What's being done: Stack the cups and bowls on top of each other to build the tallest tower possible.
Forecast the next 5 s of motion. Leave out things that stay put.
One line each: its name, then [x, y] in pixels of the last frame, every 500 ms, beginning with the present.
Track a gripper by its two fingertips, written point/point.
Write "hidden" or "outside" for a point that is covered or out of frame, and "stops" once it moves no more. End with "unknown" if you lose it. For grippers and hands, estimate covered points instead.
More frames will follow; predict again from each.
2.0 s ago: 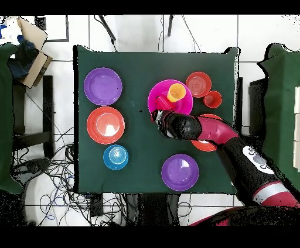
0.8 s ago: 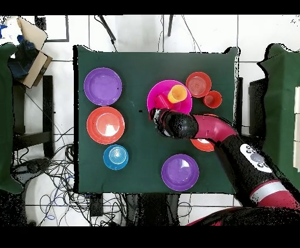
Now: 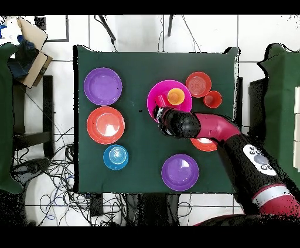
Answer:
large magenta bowl: [170, 102] [170, 102] [170, 102] [170, 102] [170, 102] [166, 101] [165, 100] [169, 98] [178, 95] [177, 96] [175, 98]
yellow cup: [176, 96] [176, 96] [177, 96] [177, 96] [175, 97] [172, 96] [170, 95] [181, 95] [186, 93] [186, 94] [185, 96]
crimson pink cup: [163, 102] [163, 102] [164, 101] [163, 101] [160, 100] [157, 99] [155, 100] hidden [170, 101] [170, 106] [169, 107]
small red bowl: [198, 85] [198, 85] [198, 85] [198, 85] [198, 85] [198, 85] [198, 85] [198, 85] [205, 81] stops
gripper: [156, 108]/[164, 110] [156, 109]/[164, 111] [158, 106]/[166, 108] [159, 104]/[167, 106] [152, 102]/[159, 105] [151, 102]/[151, 102] [147, 105]/[147, 105] [158, 106]/[158, 106] [169, 100]/[169, 100] [165, 104]/[165, 104] [162, 106]/[162, 106]

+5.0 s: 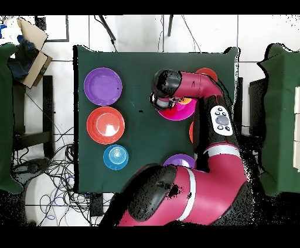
crimson pink cup: [169, 107] [168, 106] [167, 106] [164, 104] [164, 104] [164, 104] [164, 104] hidden hidden hidden [164, 104]
gripper: [162, 106]/[162, 106] [161, 104]/[161, 104] [158, 103]/[163, 105] [156, 103]/[165, 105] [157, 100]/[166, 102] [161, 92]/[170, 94] [160, 93]/[169, 96] [157, 101]/[167, 104] [155, 108]/[163, 110] [153, 117]/[162, 120] [156, 132]/[165, 135]

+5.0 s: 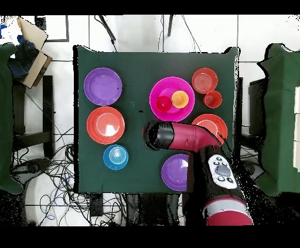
purple bowl: [180, 172] [180, 172] [180, 172] [180, 172] [180, 172] [177, 173] [173, 174] stops
gripper: [156, 129]/[164, 132] [157, 145]/[165, 148] [154, 159]/[162, 162] [154, 164]/[163, 167] [165, 171]/[173, 174] [165, 175]/[173, 177] [164, 176]/[172, 179] [164, 176]/[172, 178] [162, 174]/[170, 177] [164, 170]/[172, 172] [163, 166]/[171, 168]

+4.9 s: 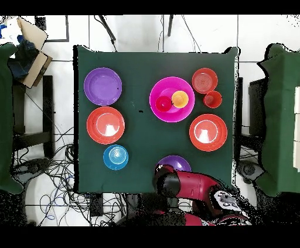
purple bowl: [173, 174] [173, 174] [171, 170] [169, 169] [167, 169] [165, 168] stops
gripper: [163, 166]/[172, 169] [158, 166]/[166, 168] [154, 166]/[162, 168] [152, 167]/[161, 168] [150, 167]/[159, 169] [148, 166]/[156, 167] [145, 163]/[154, 165] [143, 164]/[152, 165] [143, 163]/[151, 165] [141, 170]/[149, 171] [141, 175]/[149, 176]

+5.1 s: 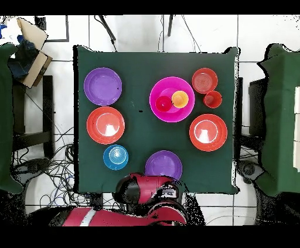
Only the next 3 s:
purple bowl: [164, 168] [164, 168] [165, 168] [169, 167] [172, 166] stops
gripper: [141, 175]/[149, 176] [143, 176]/[152, 177] [147, 171]/[155, 173] [151, 165]/[159, 167] [154, 162]/[159, 163] [157, 160]/[157, 160] [156, 157]/[156, 157]

